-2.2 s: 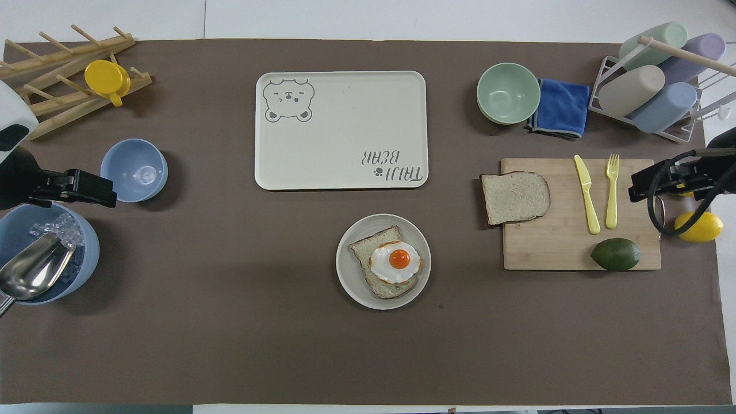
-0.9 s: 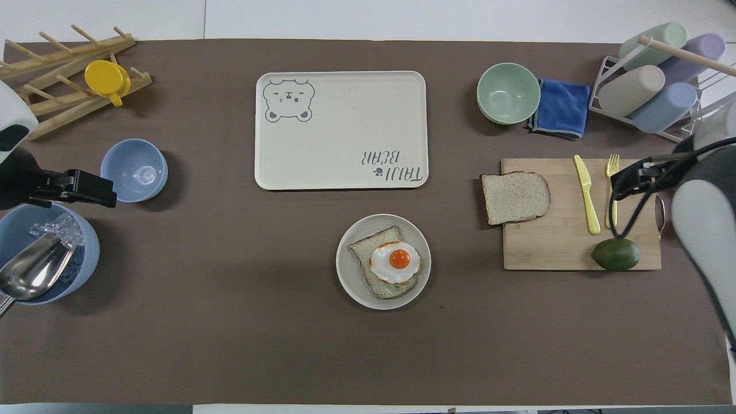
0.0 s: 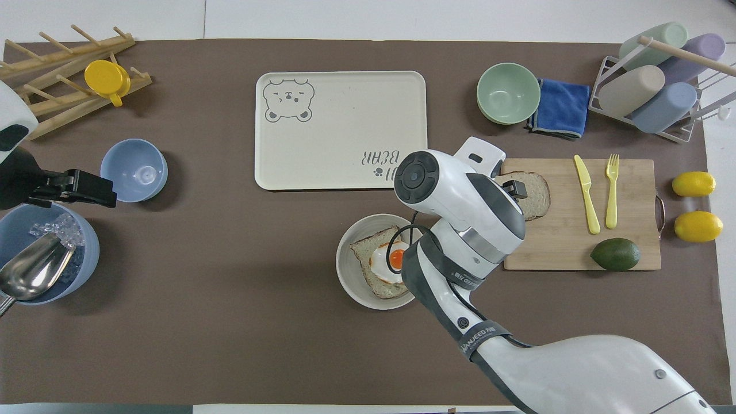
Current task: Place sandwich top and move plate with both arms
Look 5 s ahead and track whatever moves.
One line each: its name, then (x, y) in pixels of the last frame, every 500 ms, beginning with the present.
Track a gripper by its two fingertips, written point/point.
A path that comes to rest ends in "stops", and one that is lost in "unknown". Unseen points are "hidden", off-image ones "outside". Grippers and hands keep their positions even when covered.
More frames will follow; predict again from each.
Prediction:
plain bread slice: (515, 197) (515, 197) (515, 197) (515, 197) (515, 197) (515, 197) (519, 196) (519, 211) (513, 245) (465, 259) (411, 257)
robot's right gripper: (513, 196)/(472, 207) (523, 182)/(485, 197) (512, 177)/(473, 191) (510, 177)/(473, 190) (513, 181)/(478, 194) (513, 185)/(480, 197) (505, 193)/(489, 199) (507, 200)/(502, 204) (525, 249)/(520, 252) (435, 253)/(430, 255) (395, 256)/(392, 258)

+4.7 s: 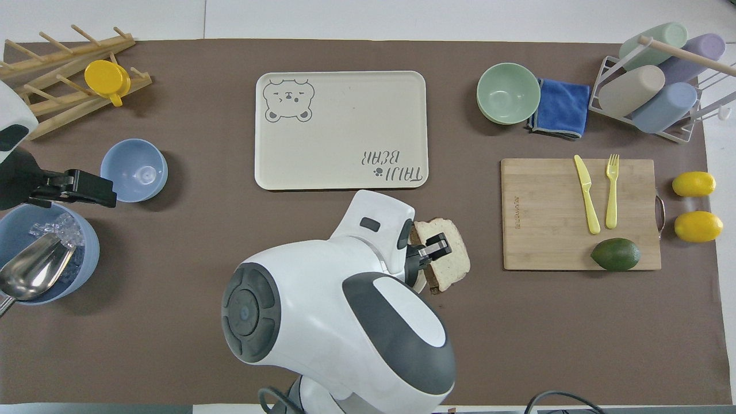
plain bread slice: (439, 254) (395, 259) (392, 257) (388, 257) (383, 260) stops
robot's left gripper: (109, 198)/(47, 199) (109, 198)/(47, 199) (109, 198)/(47, 199) (109, 198)/(47, 199) (109, 198)/(47, 199) (108, 199)/(47, 202) (208, 220)/(156, 225) (299, 243)/(254, 247) (321, 247)/(280, 250) (337, 256)/(298, 256) (341, 261)/(309, 260)
robot's right gripper: (412, 252)/(408, 254) (387, 258)/(384, 259) (387, 255)/(383, 256) (377, 258)/(373, 259) (381, 257)/(352, 263) (425, 220)/(382, 221) (554, 187)/(496, 187) (677, 210)/(604, 201) (685, 188)/(622, 193) (683, 194)/(621, 200) (707, 198)/(645, 204)

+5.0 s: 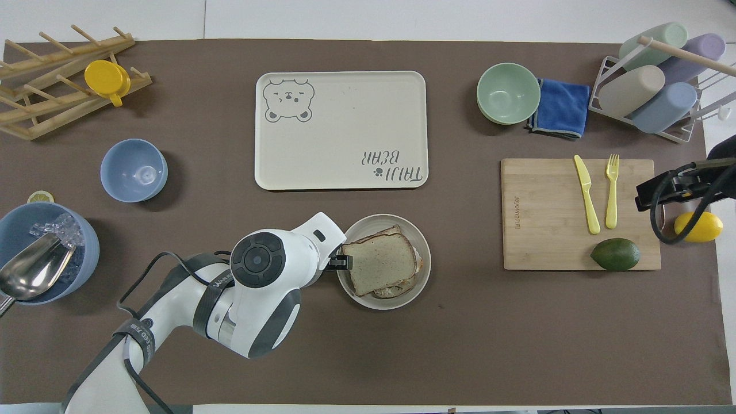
plain bread slice: (378, 263) (378, 263) (378, 265) (375, 259) (356, 217) (333, 161) (329, 133) stops
round white plate: (383, 261) (383, 261) (382, 263) (379, 258) (359, 217) (337, 163) (333, 134) stops
bread slice with fried egg: (385, 262) (385, 262) (385, 264) (381, 259) (362, 218) (340, 165) (335, 135) stops
robot's left gripper: (341, 261)/(309, 260) (342, 263)/(323, 262) (338, 260)/(336, 259) (338, 259)/(336, 259) (312, 224)/(310, 225) (281, 167)/(280, 167) (286, 138)/(284, 138) (291, 136)/(289, 136) (293, 135)/(286, 138) (282, 118)/(246, 131) (191, 99)/(146, 114)
robot's right gripper: (707, 198)/(646, 204) (689, 196)/(628, 201) (703, 191)/(642, 193) (701, 190)/(640, 192) (704, 190)/(642, 193) stops

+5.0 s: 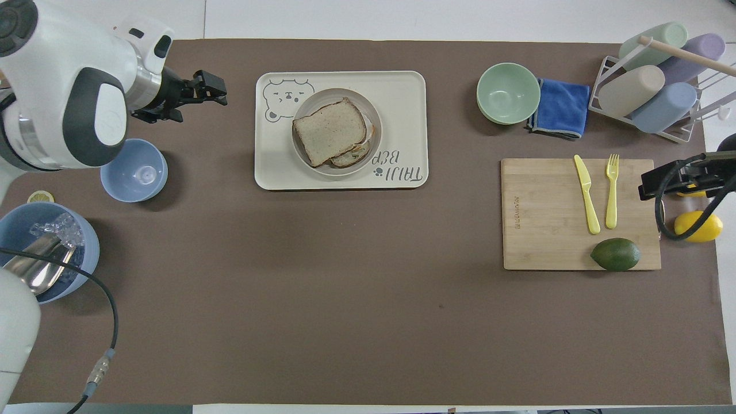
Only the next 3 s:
robot's left gripper: (197, 97)/(153, 114) (139, 131)/(84, 139) (114, 194)/(55, 200) (122, 192)/(58, 193) (124, 202)/(61, 203) (118, 201)/(56, 202) (118, 199)/(57, 201)

